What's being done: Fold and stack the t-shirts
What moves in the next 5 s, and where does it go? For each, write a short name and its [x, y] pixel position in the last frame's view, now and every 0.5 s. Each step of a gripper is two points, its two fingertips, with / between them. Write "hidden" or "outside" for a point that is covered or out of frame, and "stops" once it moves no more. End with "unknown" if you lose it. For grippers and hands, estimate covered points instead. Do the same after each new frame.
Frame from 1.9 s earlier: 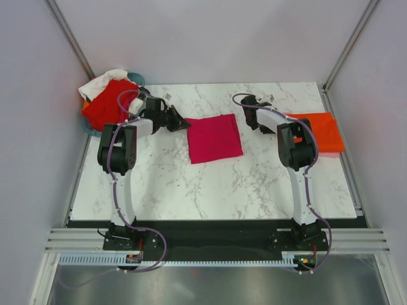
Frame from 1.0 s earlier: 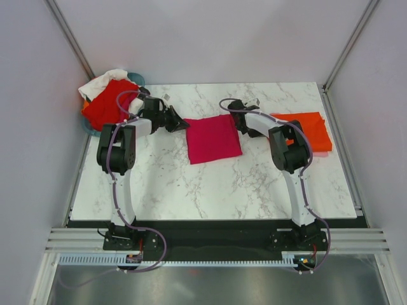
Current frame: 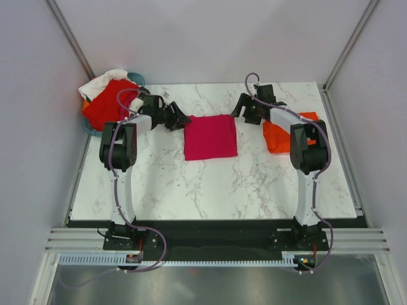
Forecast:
folded magenta t-shirt: [211, 137] [211, 137] [210, 137] [209, 137] [209, 137] [220, 127] [270, 115] [295, 121] [304, 130] [302, 127] [296, 129]
robot's left gripper: [185, 126]/[191, 122] [182, 127]/[189, 121] [181, 127]/[187, 122] [183, 127]/[186, 124] [187, 122]/[187, 122] [200, 112]/[200, 112] [246, 107]/[246, 107] [283, 121]/[283, 121] [286, 118]/[286, 118] [281, 112]/[281, 112] [270, 117]/[271, 117]
robot's right gripper: [231, 116]/[244, 121] [226, 119]/[232, 123] [227, 120]/[227, 120] [227, 120]/[227, 120] [227, 120]/[227, 120] [237, 116]/[237, 116] [303, 89]/[303, 89] [342, 108]/[342, 108] [335, 115]/[335, 115] [329, 109]/[329, 109] [316, 107]/[316, 108]

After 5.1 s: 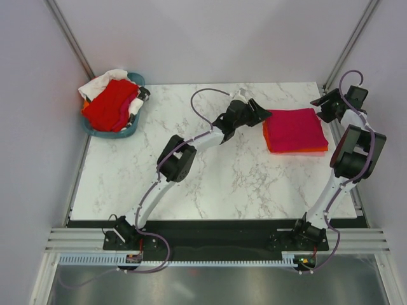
robot's left gripper: [266, 117]/[271, 114] [241, 112]/[249, 108] [207, 109]/[215, 107] [193, 125]/[202, 124] [189, 139]/[198, 138] [187, 147]/[196, 146] stops
robot's right gripper: [312, 103]/[318, 113] [316, 90]/[323, 99] [279, 101]/[279, 104] [269, 110]/[269, 111] [269, 111]/[269, 114] [270, 125]/[271, 127] [281, 129]/[281, 131] [291, 130]/[291, 133] [301, 126]/[300, 129] [310, 133]/[309, 136] [312, 118]/[311, 121]

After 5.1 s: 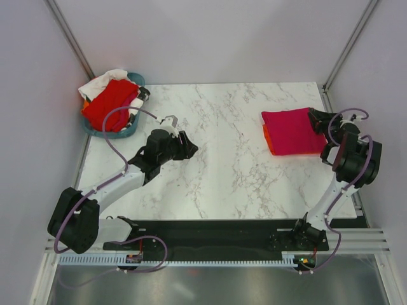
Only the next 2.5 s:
robot's left gripper: [188, 148]/[197, 147] [188, 148]/[197, 147] [188, 148]/[197, 147] [184, 148]/[197, 148] [179, 151]/[193, 151] [165, 164]/[182, 164]
robot's right gripper: [309, 110]/[308, 113] [307, 109]/[306, 112] [306, 97]/[306, 102] [252, 103]/[260, 107] [246, 142]/[265, 146] [251, 164]/[271, 166]

